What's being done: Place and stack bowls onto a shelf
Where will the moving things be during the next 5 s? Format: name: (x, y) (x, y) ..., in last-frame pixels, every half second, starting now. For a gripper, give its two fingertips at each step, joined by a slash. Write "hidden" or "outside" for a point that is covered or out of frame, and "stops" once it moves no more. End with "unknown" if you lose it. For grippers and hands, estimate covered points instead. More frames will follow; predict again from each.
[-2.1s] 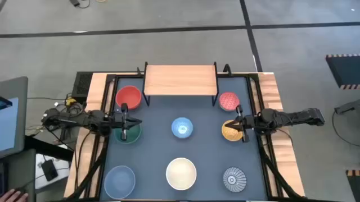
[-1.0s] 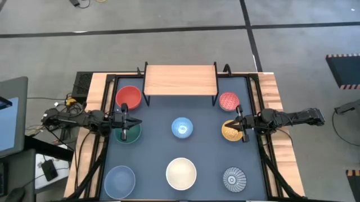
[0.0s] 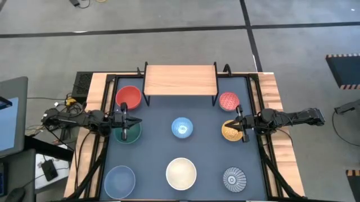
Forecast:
robot's left gripper: (142, 121)/(142, 121) (140, 117)/(140, 117) (136, 105)/(136, 105) (140, 104)/(140, 104) (136, 88)/(136, 88) (142, 80)/(144, 82) (154, 76)/(157, 78) (158, 71)/(160, 74) (159, 73)/(161, 76) stops
robot's right gripper: (225, 126)/(225, 125) (225, 126)/(225, 125) (225, 124)/(225, 124) (232, 104)/(231, 103) (232, 94)/(232, 94) (235, 95)/(235, 95) (241, 96)/(242, 96) (241, 96)/(246, 97) (245, 103)/(250, 103) (238, 99)/(242, 100) (235, 101)/(237, 101)

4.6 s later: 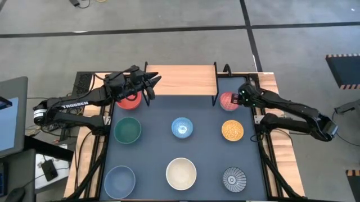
pink patterned bowl: (229, 102) (229, 102) (233, 90) (228, 78) (221, 76) (217, 78) (216, 78) (219, 74) (217, 71) (213, 70) (199, 68)
robot's left gripper: (159, 73)/(161, 76) (162, 74)/(164, 77) (168, 74)/(171, 77) (196, 65)/(200, 70) (209, 67)/(211, 73) (208, 69)/(210, 74) (206, 69)/(208, 73) (208, 65)/(211, 69) (207, 63)/(209, 67) (206, 61)/(206, 61) (196, 56)/(196, 56)
robot's right gripper: (238, 100)/(242, 101) (235, 101)/(236, 101) (242, 89)/(243, 89) (239, 69)/(240, 68) (226, 70)/(227, 69) (223, 70)/(223, 69) (222, 72)/(223, 71) (228, 65)/(229, 64) (223, 66)/(225, 65) (223, 63)/(225, 62) (228, 56)/(237, 53)

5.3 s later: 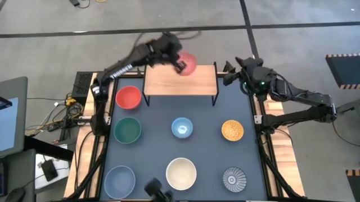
pink patterned bowl: (184, 63) (168, 68) (168, 68) (166, 70) (163, 72) (161, 74) stops
yellow patterned bowl: (232, 130) (232, 130) (232, 130) (232, 130) (232, 130) (232, 130) (232, 130) (232, 130) (232, 130) (227, 129) (219, 126)
robot's left gripper: (176, 55)/(176, 55) (164, 60)/(164, 60) (163, 66)/(163, 66) (163, 65)/(163, 65) (162, 64)/(162, 64) (157, 68)/(157, 68) (151, 64)/(154, 67) (154, 62)/(157, 67) (159, 74)/(163, 80) stops
robot's right gripper: (226, 62)/(235, 58) (227, 69)/(235, 67) (227, 75)/(235, 73) (228, 73)/(236, 72) (227, 78)/(235, 77) (228, 79)/(236, 78) (226, 99)/(234, 97) (233, 118)/(239, 115) (235, 125)/(240, 122) (233, 126)/(234, 125) (226, 121)/(226, 121)

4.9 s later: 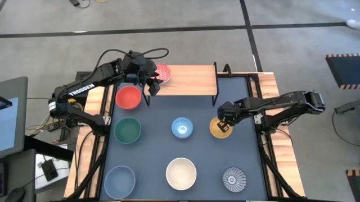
yellow patterned bowl: (221, 127) (213, 121) (210, 113) (197, 102) (196, 93) (194, 85) (194, 81) (194, 81) (187, 76) (176, 68) (169, 66)
robot's left gripper: (160, 75)/(163, 80) (162, 72)/(166, 78) (163, 75)/(167, 80) (171, 74)/(174, 79) (178, 75)/(181, 81) (181, 74)/(184, 81) (187, 74)/(191, 81) (188, 71)/(189, 73) (187, 69)/(187, 69) (171, 58)/(171, 59) (154, 61)/(154, 61)
robot's right gripper: (227, 121)/(227, 121) (218, 114)/(219, 113) (215, 105)/(215, 105) (204, 92)/(204, 91) (198, 83)/(199, 83) (201, 75)/(202, 74) (202, 74)/(202, 73) (203, 74)/(204, 73) (201, 74)/(203, 71) (202, 69)/(204, 67) (210, 77)/(212, 76)

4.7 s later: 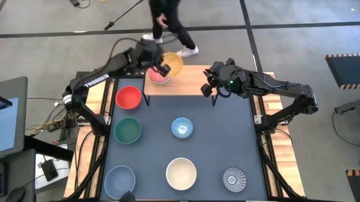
yellow patterned bowl: (171, 65) (167, 67) (163, 70) stops
blue and white striped bowl: (235, 180) (235, 180) (235, 180) (235, 180) (235, 180) (235, 180) (235, 179) (228, 170) (217, 155) (208, 139) (200, 123)
robot's left gripper: (163, 56)/(163, 56) (153, 62)/(153, 62) (153, 65)/(154, 66) (151, 56)/(155, 58) (168, 70)/(171, 74) (175, 95)/(179, 99) (179, 112)/(182, 117) (187, 130)/(189, 135) (193, 130)/(195, 135) (191, 120)/(194, 126) (191, 114)/(193, 118)
robot's right gripper: (204, 72)/(206, 70) (212, 80)/(214, 78) (210, 81)/(213, 79) (214, 100)/(220, 95) (221, 127)/(225, 122) (233, 153)/(234, 147) (235, 172)/(237, 166) (231, 168)/(231, 167) (213, 135)/(214, 134) (206, 120)/(207, 119) (206, 118)/(207, 116)

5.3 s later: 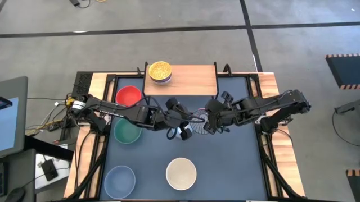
blue and white striped bowl: (201, 121) (191, 113) (192, 112) (170, 80) (160, 68) stops
robot's left gripper: (191, 111)/(192, 112) (189, 102)/(189, 102) (188, 99)/(188, 99) (164, 61)/(164, 61) (156, 59)/(156, 59) (151, 68)/(151, 68) (165, 72)/(165, 72) (166, 78)/(166, 78) (149, 57)/(150, 58) (147, 54)/(151, 57) (152, 59)/(154, 61)
robot's right gripper: (206, 114)/(207, 113) (195, 113)/(195, 112) (199, 102)/(200, 101) (207, 96)/(207, 94) (209, 87)/(210, 86) (208, 83)/(209, 82) (202, 90)/(203, 89) (195, 91)/(196, 90) (178, 80)/(179, 79) (178, 83)/(179, 82) (178, 83)/(179, 82)

